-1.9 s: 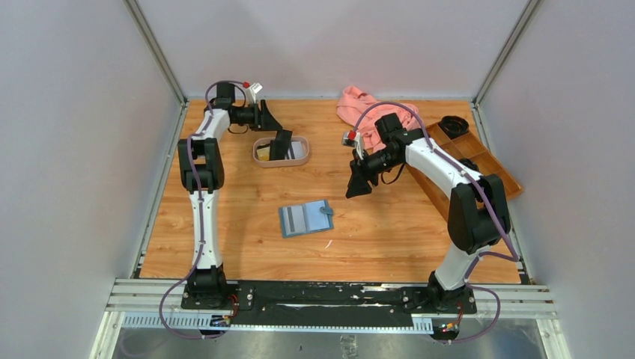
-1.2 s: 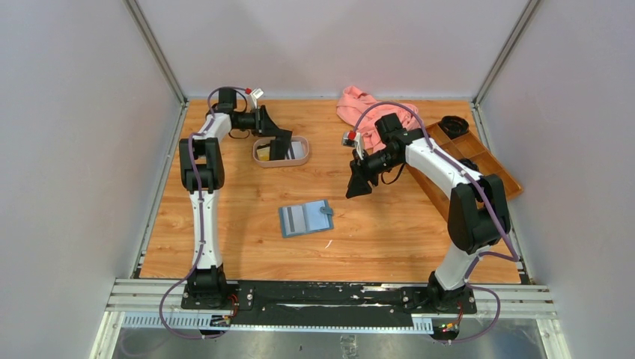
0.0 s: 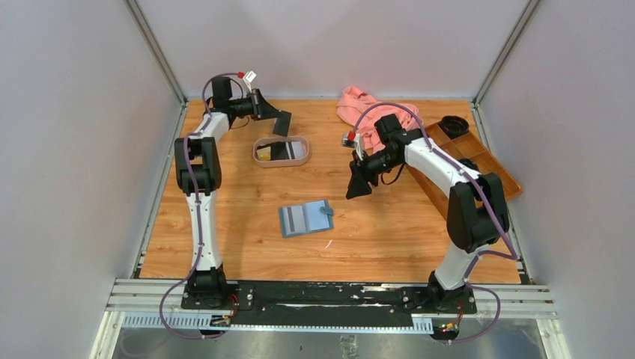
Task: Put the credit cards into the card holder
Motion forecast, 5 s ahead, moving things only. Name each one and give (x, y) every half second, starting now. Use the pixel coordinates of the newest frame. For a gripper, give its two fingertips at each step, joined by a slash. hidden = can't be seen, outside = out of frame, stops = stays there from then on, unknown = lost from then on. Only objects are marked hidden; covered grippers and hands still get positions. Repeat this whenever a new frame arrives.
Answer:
black credit card: (282, 123) (279, 129) (292, 177) (300, 209) (307, 215) (316, 221) (324, 221) (329, 224) (329, 223) (325, 218) (315, 213)
robot's left gripper: (282, 114)/(282, 114) (277, 110)/(277, 110) (292, 167)/(292, 167) (298, 202)/(298, 202) (303, 207)/(303, 207) (312, 210)/(312, 210) (322, 211)/(322, 211) (326, 212)/(326, 212) (322, 209)/(325, 215) (282, 205)/(301, 212) (270, 228)/(287, 227)
robot's right gripper: (347, 197)/(348, 189) (349, 192)/(350, 183) (355, 212)/(356, 193) (353, 216)/(350, 198) (351, 216)/(348, 200) (341, 220)/(338, 208) (336, 215)/(334, 209) (333, 213)/(332, 210) (333, 212)/(333, 212) (330, 206)/(330, 206) (316, 202)/(316, 202)

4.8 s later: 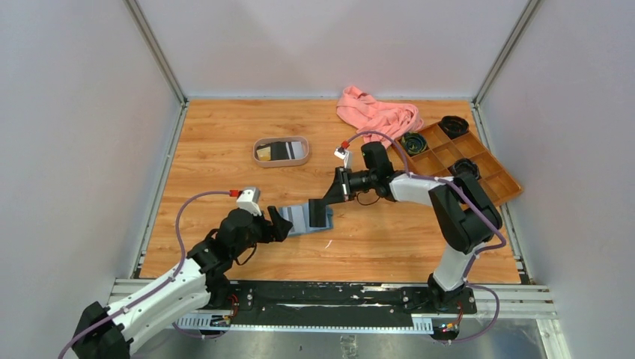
black credit card: (316, 213) (314, 212) (312, 212) (311, 214) (309, 218) (307, 218) (300, 216) (299, 215) (299, 217) stops
robot's left gripper: (271, 222)/(291, 222) (272, 229)/(287, 227) (276, 228)/(288, 226) (279, 227)/(288, 226) (281, 226)/(289, 225) (285, 225)/(292, 224) (287, 226)/(295, 225) (287, 225)/(296, 224) (285, 226)/(294, 225) stops
robot's right gripper: (321, 203)/(321, 203) (315, 202)/(315, 202) (316, 202)/(316, 202) (316, 205)/(316, 205) (313, 209)/(313, 209) (311, 209)/(311, 209) (302, 205)/(302, 205) (296, 205)/(299, 205) (296, 208)/(303, 204) (291, 216)/(298, 210) (291, 217)/(298, 209)

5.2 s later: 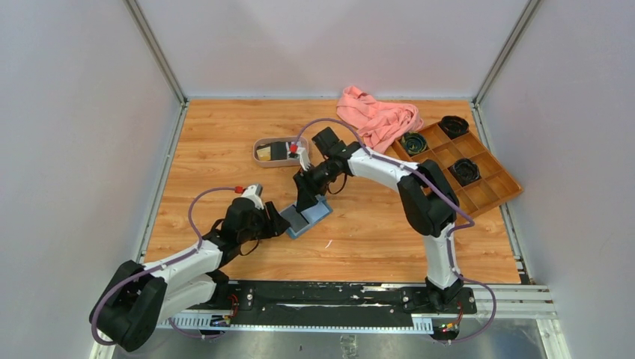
gold credit card: (264, 154) (264, 154) (264, 154) (264, 154) (269, 153) (273, 153) (277, 153) stops
robot's left gripper: (279, 224)/(289, 223) (270, 200)/(285, 199) (263, 140)/(280, 137) (268, 144)/(284, 142) (269, 150)/(284, 148) (278, 151)/(290, 147) (288, 149)/(298, 143) (293, 149)/(303, 143) stops
robot's right gripper: (297, 211)/(302, 202) (319, 187)/(322, 179) (326, 181)/(329, 174) (330, 177)/(332, 170) (331, 177)/(333, 171) (331, 177)/(333, 171) (332, 176)/(335, 170) (333, 176)/(335, 169) (333, 175)/(336, 169) (329, 164)/(335, 158) (305, 148)/(312, 144)

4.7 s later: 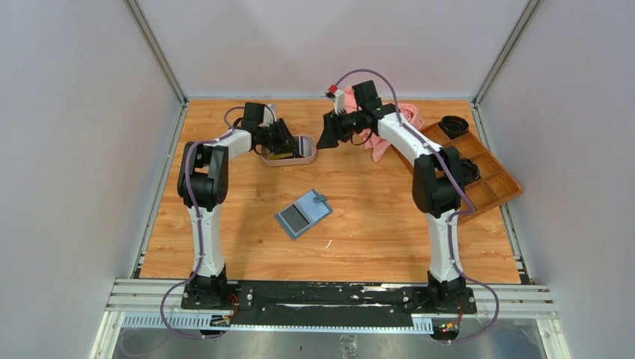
silver card with black stripe: (304, 147) (306, 147) (307, 147) (308, 147) (308, 147) (308, 147) (309, 145) (309, 140) (309, 134) (305, 127) (301, 124)
robot's left gripper: (295, 149)/(300, 146) (300, 149)/(305, 147) (303, 148)/(308, 146) (303, 148)/(309, 146) (304, 148)/(309, 146) (305, 150)/(310, 148) (308, 149)/(312, 148) (305, 152)/(312, 150) (291, 151)/(301, 147) (291, 137)/(302, 132) (299, 128)/(304, 125)
robot's right gripper: (317, 148)/(324, 142) (309, 147)/(312, 146) (307, 148)/(314, 146) (304, 149)/(313, 147) (303, 151)/(313, 148) (302, 152)/(313, 149) (309, 151)/(313, 150) (317, 143)/(317, 143) (318, 138)/(318, 138) (311, 133)/(311, 133) (309, 132)/(309, 132)

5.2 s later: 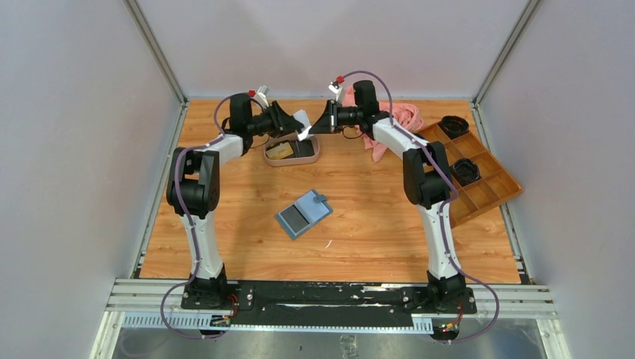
silver card with black stripe: (302, 124) (303, 130) (299, 138) stops
robot's left gripper: (300, 127)/(303, 125) (303, 131)/(303, 131) (298, 138)/(298, 138) stops
robot's right gripper: (309, 132)/(309, 132) (311, 137)/(311, 137) (310, 143)/(314, 144) (308, 141)/(315, 141) (306, 131)/(309, 128) (304, 121)/(305, 119) (304, 123)/(305, 121) (302, 127)/(303, 126) stops

